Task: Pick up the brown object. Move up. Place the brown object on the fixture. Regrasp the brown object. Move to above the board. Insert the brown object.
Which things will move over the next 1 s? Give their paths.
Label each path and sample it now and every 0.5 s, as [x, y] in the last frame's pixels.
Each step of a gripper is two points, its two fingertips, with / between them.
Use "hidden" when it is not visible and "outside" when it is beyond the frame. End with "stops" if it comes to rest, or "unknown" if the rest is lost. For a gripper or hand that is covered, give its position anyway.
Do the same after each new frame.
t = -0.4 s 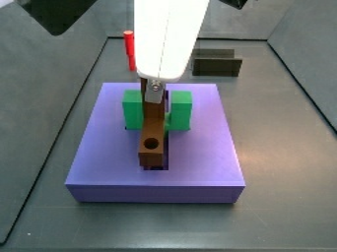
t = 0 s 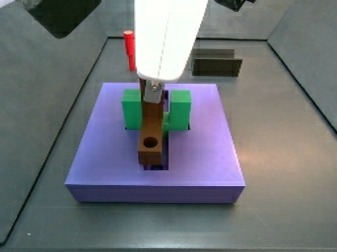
brown T-shaped block: [152, 118] [155, 123] [160, 127]
gripper: [152, 93]/[154, 79] [155, 97]/[156, 82] [161, 102]/[162, 88]

